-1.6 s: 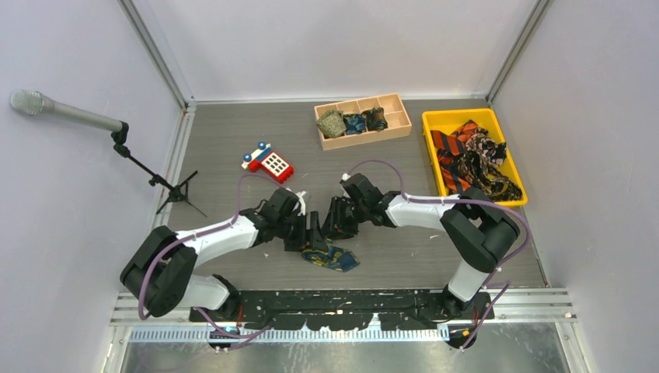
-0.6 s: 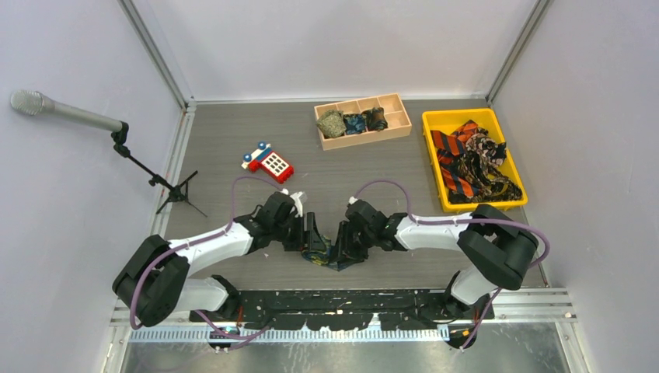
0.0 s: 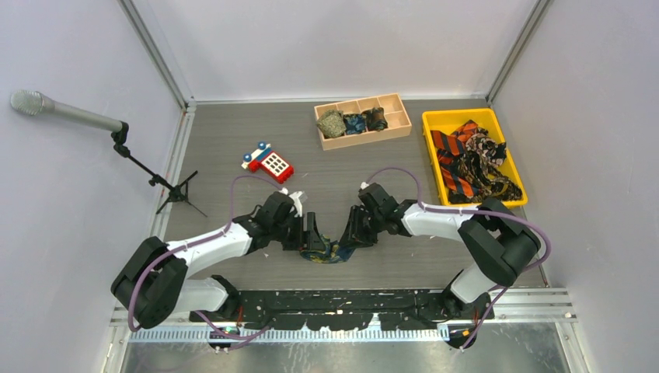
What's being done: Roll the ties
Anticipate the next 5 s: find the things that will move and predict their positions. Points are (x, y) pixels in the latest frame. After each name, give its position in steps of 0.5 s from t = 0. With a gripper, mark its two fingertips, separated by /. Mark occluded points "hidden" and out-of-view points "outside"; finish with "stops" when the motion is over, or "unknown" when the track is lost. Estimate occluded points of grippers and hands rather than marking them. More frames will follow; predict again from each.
dark blue and yellow patterned tie: (326, 251) (324, 249) (321, 246) (312, 242) (302, 238) (300, 239) (302, 240) (301, 240) (299, 239) stops
robot's left gripper: (308, 247)/(324, 247) (302, 247)/(319, 247) (297, 246)/(314, 246) (286, 238)/(304, 240) (285, 228)/(302, 235) (287, 225)/(299, 236) (287, 226)/(301, 241) (287, 226)/(304, 241) (290, 225)/(309, 241) (292, 223)/(316, 239) (278, 216)/(298, 223)
robot's right gripper: (342, 242)/(349, 245) (341, 242)/(348, 244) (338, 239)/(345, 241) (353, 232)/(361, 235) (371, 224)/(379, 227) (384, 220)/(391, 224) (385, 219)/(393, 224) (384, 220)/(392, 224) (381, 222)/(388, 226) (370, 218)/(382, 225) (341, 220)/(360, 230)

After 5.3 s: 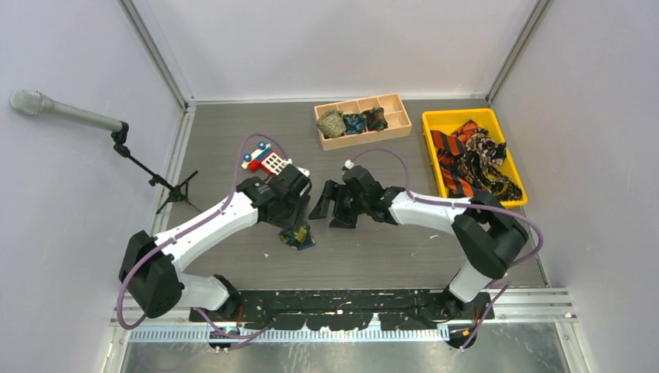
robot's left gripper: (280, 222)/(296, 227) (283, 227)/(298, 231) (283, 233)/(297, 237) (275, 231)/(299, 237) (277, 221)/(305, 223) (287, 220)/(312, 220) (269, 217)/(295, 216) (264, 229)/(291, 224) (275, 241)/(296, 230) (274, 246)/(290, 229) (261, 235)/(284, 221)
robot's right gripper: (311, 217)/(330, 224) (298, 220)/(317, 227) (295, 228)/(315, 234) (293, 228)/(312, 235) (290, 218)/(310, 226) (300, 211)/(320, 220) (301, 209)/(321, 217) (310, 213)/(329, 221) (314, 214)/(334, 223) stops

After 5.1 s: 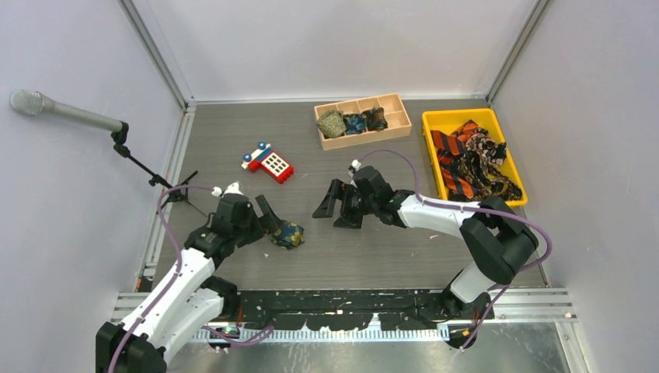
robot's left gripper: (256, 233)/(280, 221) (256, 219)/(279, 211) (269, 232)/(287, 221) (275, 242)/(287, 227) (268, 245)/(279, 229) (261, 248)/(279, 236) (262, 240)/(283, 230) (271, 235)/(288, 227) (269, 238)/(288, 228) stops
robot's right gripper: (314, 215)/(334, 224) (315, 216)/(333, 224) (315, 217)/(333, 225) (313, 217)/(332, 225) (296, 238)/(315, 245) (289, 238)/(306, 245) (285, 236)/(298, 242) (286, 234)/(296, 239) (287, 234)/(294, 238) (289, 233)/(295, 236) (297, 229)/(304, 232)

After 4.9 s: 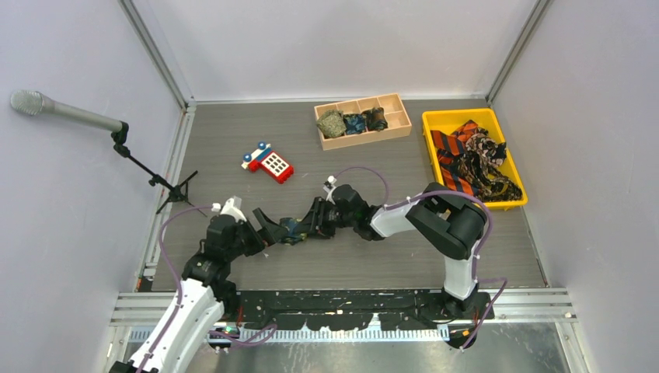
dark blue and yellow patterned tie: (292, 231) (306, 221) (326, 197) (340, 186) (366, 158) (405, 139) (415, 125) (410, 120) (404, 117) (399, 116) (396, 116)
robot's left gripper: (267, 240)/(286, 229) (264, 229)/(284, 217) (253, 217)/(277, 208) (237, 217)/(265, 212) stops
robot's right gripper: (296, 230)/(303, 233) (310, 221)/(317, 225) (331, 198)/(337, 203) (347, 188)/(353, 193) (368, 158)/(374, 164) (419, 137)/(424, 145) (421, 125)/(426, 132) (413, 116)/(419, 123) (403, 117)/(409, 124) (400, 117)/(406, 123) (395, 120)/(401, 126)

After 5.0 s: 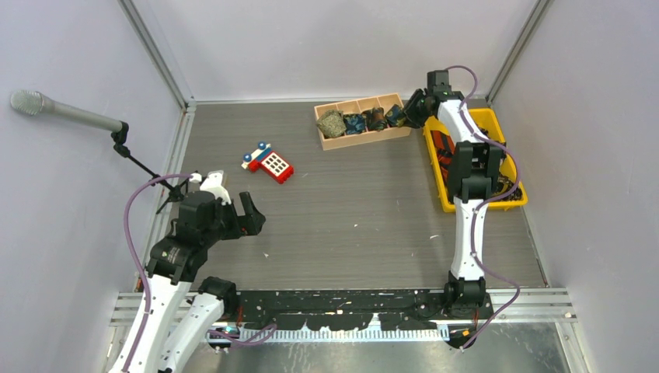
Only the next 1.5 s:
robot's right gripper: (395, 120)/(401, 126) (392, 117)/(405, 127) (397, 99)/(415, 112) (430, 93)/(453, 107)

